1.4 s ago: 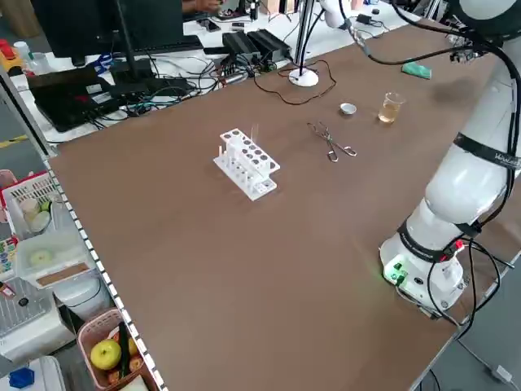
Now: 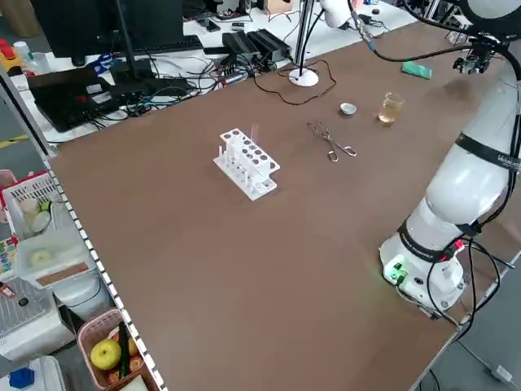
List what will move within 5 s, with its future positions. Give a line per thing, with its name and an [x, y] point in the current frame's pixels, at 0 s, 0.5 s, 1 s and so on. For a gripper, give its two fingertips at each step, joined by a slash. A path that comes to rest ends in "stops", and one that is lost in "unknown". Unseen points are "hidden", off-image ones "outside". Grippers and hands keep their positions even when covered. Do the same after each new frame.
small clear glass beaker: [471, 64] [470, 69] [469, 73] [469, 77] [469, 79] stops
black robot gripper: [461, 70]/[476, 72] [460, 74]/[476, 77] [460, 78]/[475, 81] [460, 81]/[474, 84] [459, 83]/[474, 86] [459, 84]/[473, 87] [458, 85]/[473, 88] [457, 82]/[476, 86] [456, 78]/[479, 83] [455, 75]/[481, 79] [455, 70]/[481, 74]

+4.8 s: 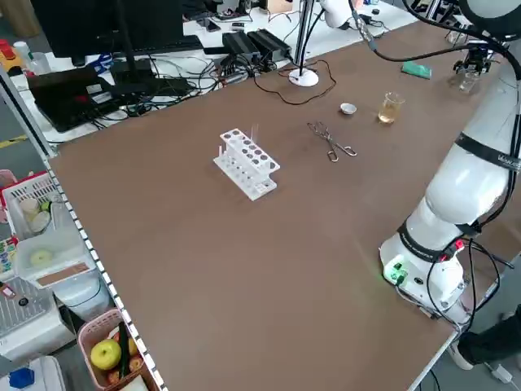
black robot gripper: [455, 72]/[481, 76] [455, 68]/[481, 72] [454, 61]/[480, 65] [453, 47]/[479, 51] [453, 46]/[479, 50] stops

